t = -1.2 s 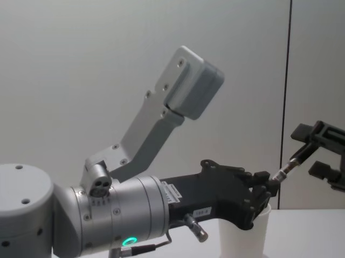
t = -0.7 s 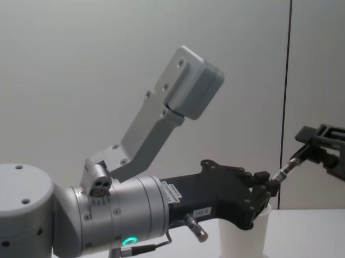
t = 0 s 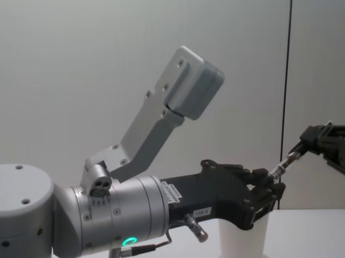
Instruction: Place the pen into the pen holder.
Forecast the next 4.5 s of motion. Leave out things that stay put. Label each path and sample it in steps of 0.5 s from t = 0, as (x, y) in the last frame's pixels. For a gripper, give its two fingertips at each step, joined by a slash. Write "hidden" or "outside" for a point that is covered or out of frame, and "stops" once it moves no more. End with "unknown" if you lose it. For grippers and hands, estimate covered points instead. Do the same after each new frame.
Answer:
black pen: (284, 166) (288, 160) (302, 146) (301, 133) (291, 130) (277, 140) (264, 156) (254, 183) hidden hidden
left gripper: (266, 173)/(283, 186) (258, 166)/(295, 195) (254, 163)/(299, 199) stops
right gripper: (302, 137)/(306, 145) (307, 131)/(311, 139) (318, 117)/(321, 124) (314, 104)/(318, 110) (302, 101)/(304, 106) (285, 111)/(288, 116) (270, 128)/(272, 131) (255, 145)/(259, 147) (245, 155)/(256, 157) (243, 157)/(258, 160)

